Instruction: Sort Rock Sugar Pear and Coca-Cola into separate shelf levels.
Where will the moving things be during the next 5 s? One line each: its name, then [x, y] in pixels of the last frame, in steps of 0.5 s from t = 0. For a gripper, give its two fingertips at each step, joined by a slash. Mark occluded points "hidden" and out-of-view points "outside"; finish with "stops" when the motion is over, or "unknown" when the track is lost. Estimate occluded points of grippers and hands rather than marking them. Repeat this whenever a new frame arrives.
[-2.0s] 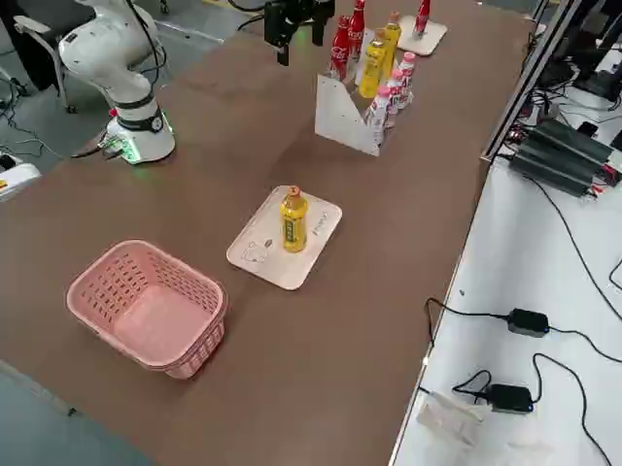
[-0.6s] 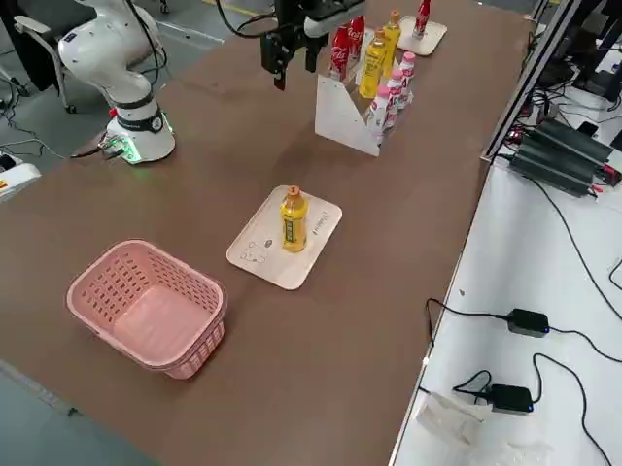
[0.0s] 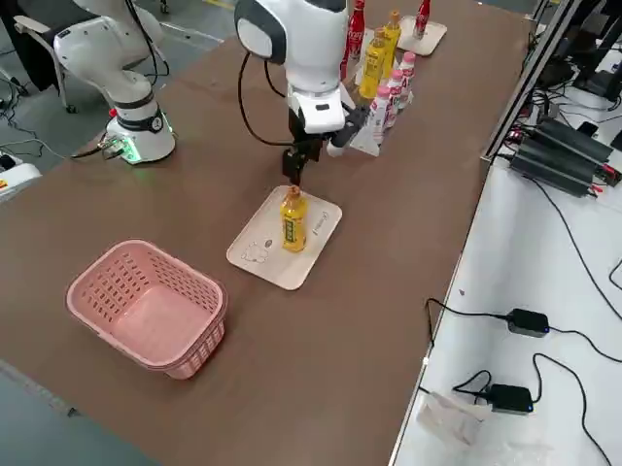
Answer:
yellow pear drink bottle: [294, 220] [294, 220] [294, 220] [294, 220] [294, 220] [294, 220] [301, 199] [317, 148] [334, 97] [352, 57] [365, 39]
red Coca-Cola bottle: [423, 16] [423, 16] [423, 16] [423, 16] hidden hidden hidden hidden [379, 6] stops
robot's left gripper: outside outside [438, 5]/outside [437, 8]/[438, 4] outside outside outside outside outside outside outside
robot's right gripper: [296, 182]/[314, 160] [293, 202]/[309, 180] [289, 205]/[304, 184] [286, 207]/[299, 189] [289, 205]/[298, 192] [291, 203]/[297, 193] [295, 195]/[301, 186] [308, 145]/[313, 136] [336, 65]/[341, 58] [357, 11]/[362, 4] [372, 8]/[376, 1]

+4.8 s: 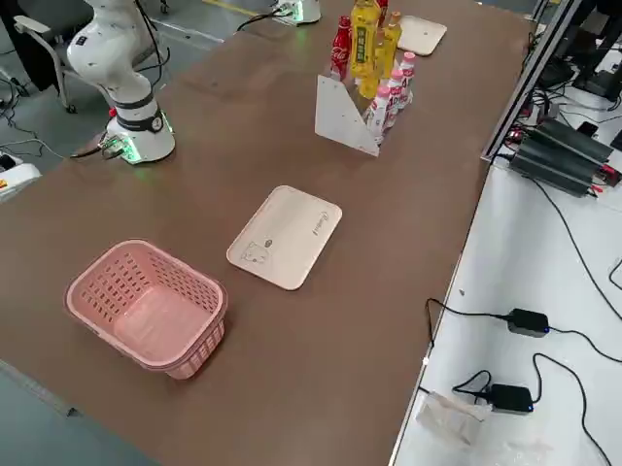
yellow pear drink bottle: [363, 35] [368, 46] [372, 56] [369, 64] [366, 72] [363, 80] stops
red Coca-Cola bottle: [380, 4] [374, 7] [367, 11] [368, 14] [368, 16] [368, 19] [368, 19] [368, 19] [368, 19] hidden hidden
robot's left gripper: outside outside outside [384, 1]/outside [382, 3]/outside [383, 3]/outside [386, 3]/outside outside outside outside outside
robot's right gripper: outside [374, 26]/[378, 20] [378, 25]/[382, 18] [375, 41]/[380, 34] [373, 42]/[378, 35] [366, 59]/[372, 53] [366, 62]/[371, 56] [365, 63]/[378, 50] [370, 65]/[388, 46] [368, 90]/[386, 66] [344, 105]/[365, 83]

